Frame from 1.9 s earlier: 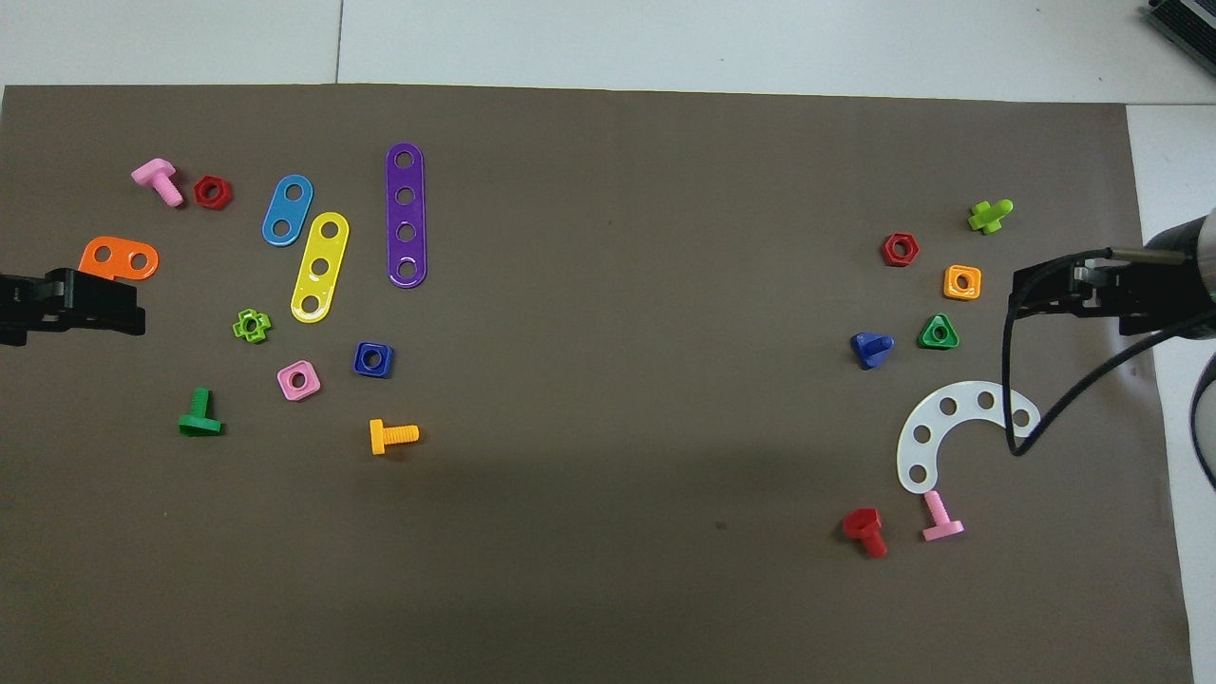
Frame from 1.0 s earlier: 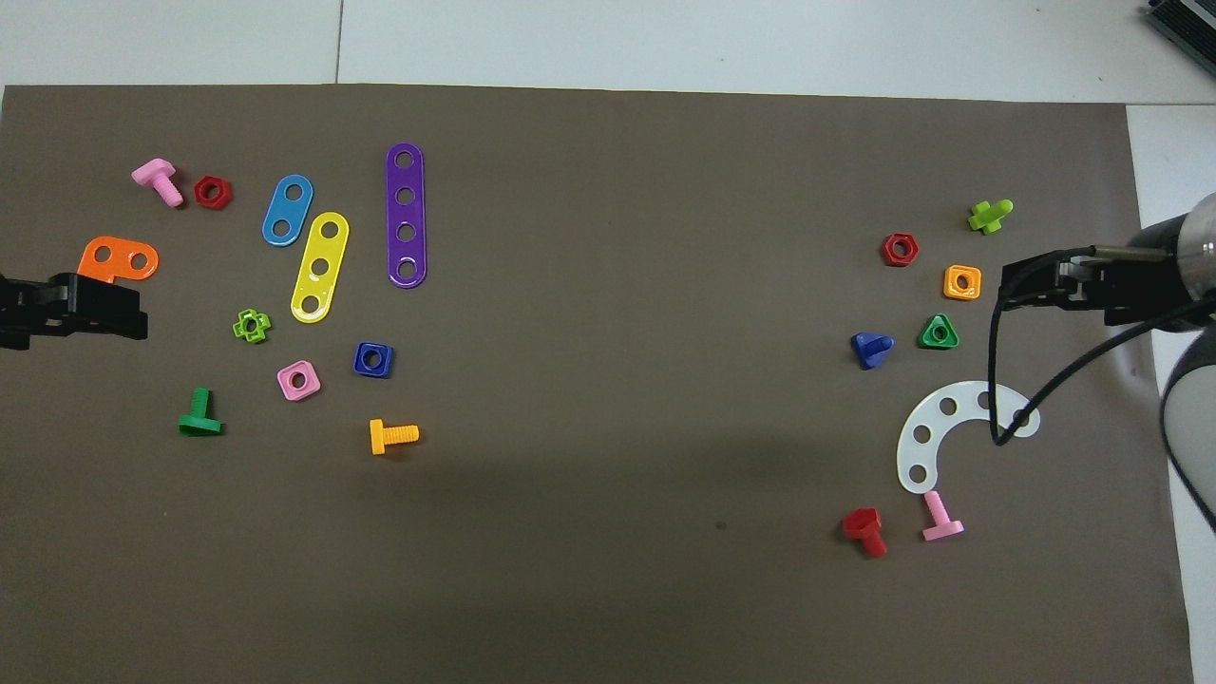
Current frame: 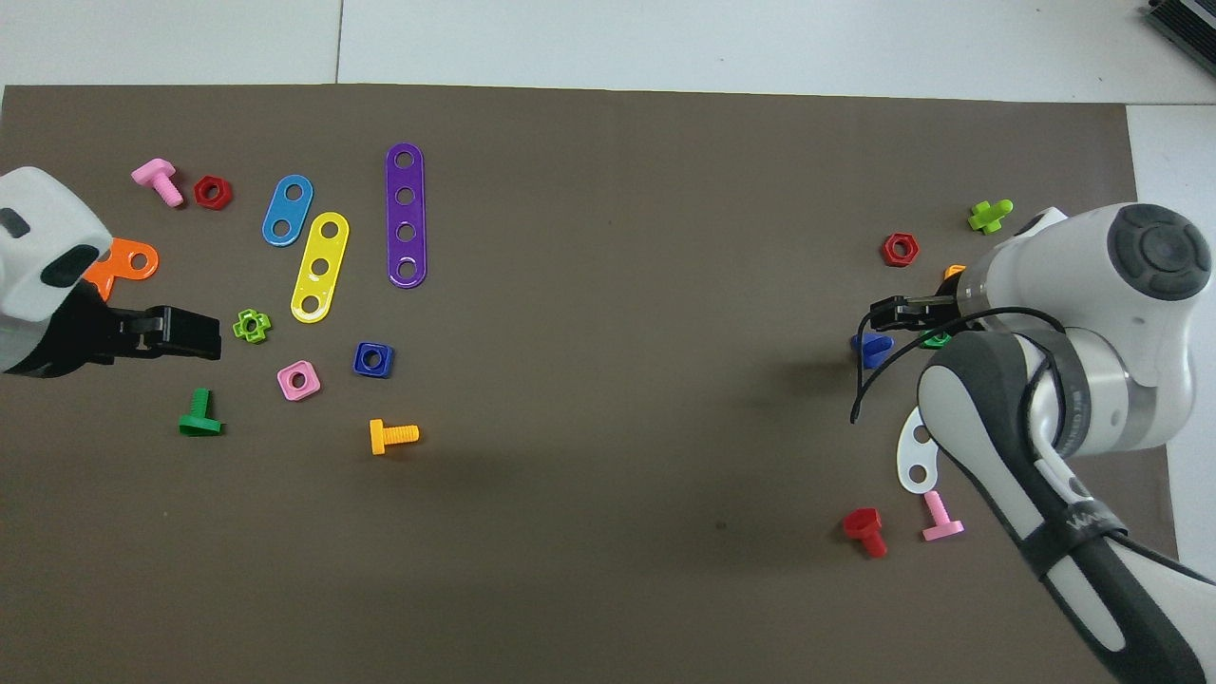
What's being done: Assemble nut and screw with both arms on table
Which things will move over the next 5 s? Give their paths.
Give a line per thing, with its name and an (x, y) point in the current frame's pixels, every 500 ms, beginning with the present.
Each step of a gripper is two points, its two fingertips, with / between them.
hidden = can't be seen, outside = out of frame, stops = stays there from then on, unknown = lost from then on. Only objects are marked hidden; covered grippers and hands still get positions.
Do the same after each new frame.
blue triangular-head screw: (872, 350) (872, 350) (872, 350) (860, 347) (808, 341) (695, 357) (633, 366) (621, 367) stops
blue square nut: (372, 359) (372, 359) (372, 359) (372, 359) (372, 359) (372, 359) (370, 353) (420, 357) (513, 376) (580, 382) hidden
robot's left gripper: (204, 344)/(102, 349) (294, 340)/(213, 345) (356, 339)/(289, 342) (397, 340)/(338, 334) (393, 345)/(339, 332) (396, 347)/(350, 336) (385, 347)/(354, 339) (404, 325)/(371, 324) (546, 360)/(511, 365) (611, 356)/(577, 365) (637, 348)/(603, 357)
robot's right gripper: (948, 324)/(882, 323) (904, 330)/(848, 331) (895, 342)/(848, 342) (877, 341)/(864, 341) (811, 330)/(797, 329) (684, 349)/(671, 346) (635, 363)/(616, 358) (701, 334)/(635, 313) (896, 281)/(820, 257) (1042, 286)/(955, 260) (1090, 289)/(989, 272)

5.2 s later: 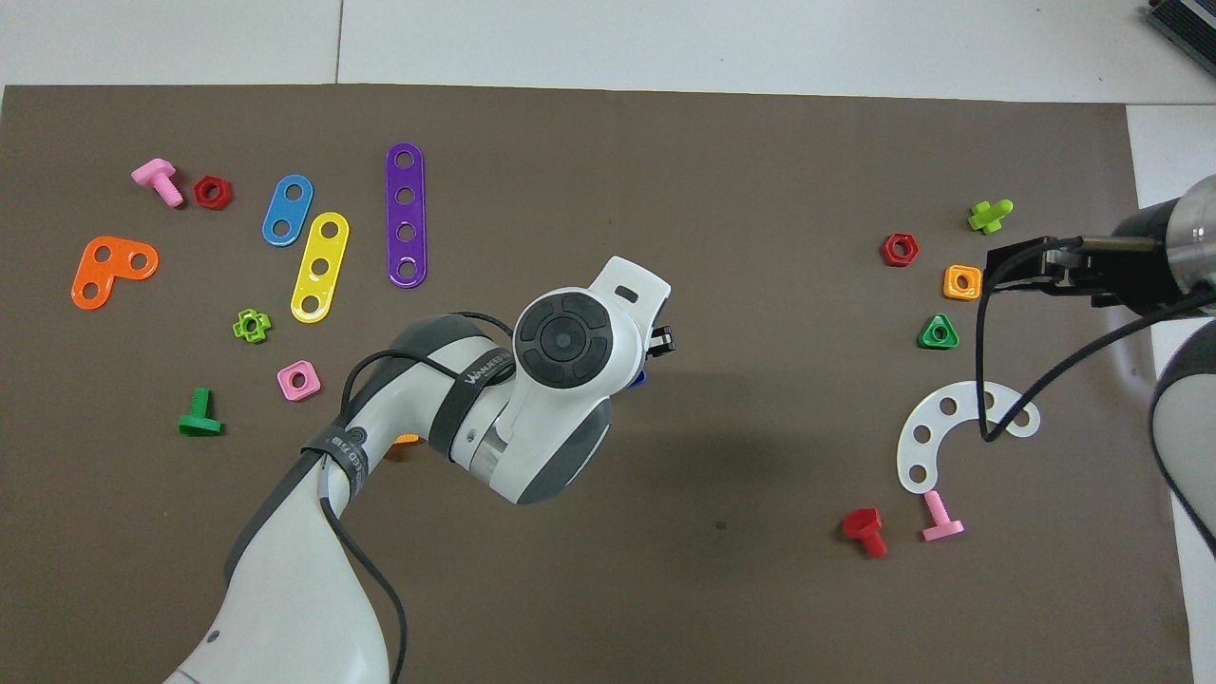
robot's left gripper: (637, 348)/(603, 357) (636, 349)/(604, 359) (636, 350)/(603, 359) (640, 345)/(607, 354) (637, 344)/(604, 353) (627, 352)/(594, 359) (625, 357)/(592, 364) (637, 335)/(571, 351) (490, 275)/(413, 286) (242, 266)/(160, 269) (148, 282)/(52, 286)

